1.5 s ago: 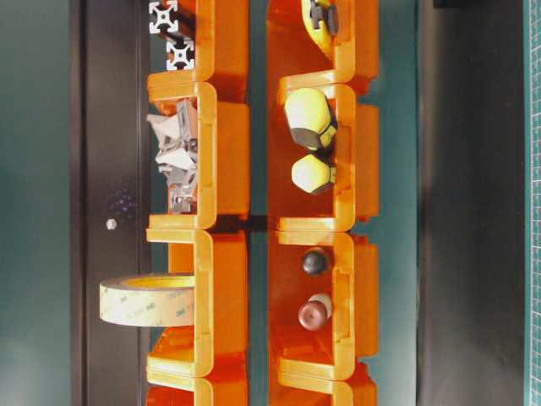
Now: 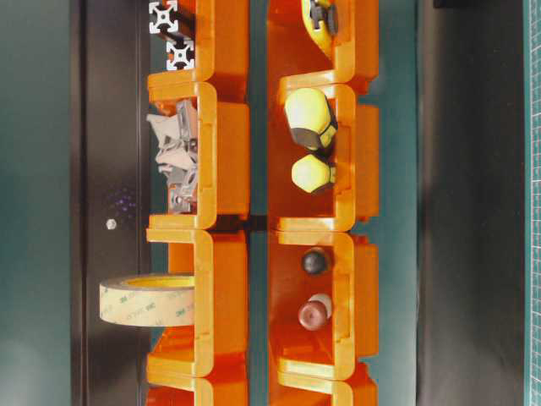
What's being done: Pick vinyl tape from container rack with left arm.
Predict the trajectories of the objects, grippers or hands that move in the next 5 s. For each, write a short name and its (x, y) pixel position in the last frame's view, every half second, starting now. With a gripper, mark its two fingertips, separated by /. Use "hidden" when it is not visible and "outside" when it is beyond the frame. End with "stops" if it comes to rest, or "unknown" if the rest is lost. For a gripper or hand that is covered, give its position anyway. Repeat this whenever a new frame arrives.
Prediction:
red vinyl tape roll: (182, 404) (182, 404) (182, 404) (182, 404) (178, 404) hidden hidden (378, 337) (516, 298) (512, 293) hidden
black robot gripper: outside outside outside outside outside outside outside (383, 356)/(409, 379) (519, 304)/(539, 330) (512, 294)/(539, 339) (445, 307)/(473, 374)

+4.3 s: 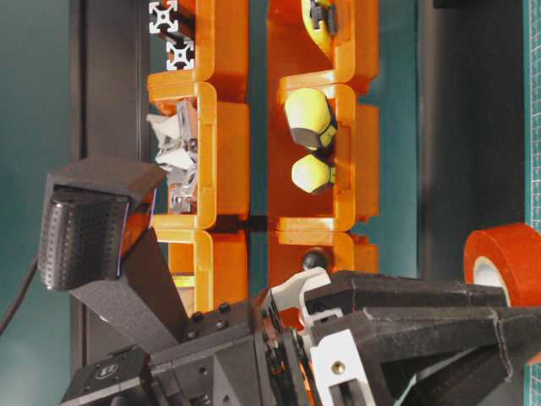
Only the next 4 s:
black robot gripper: (516, 299)/(539, 326) (495, 289)/(528, 362) (358, 338)/(375, 395) outside outside outside outside outside outside

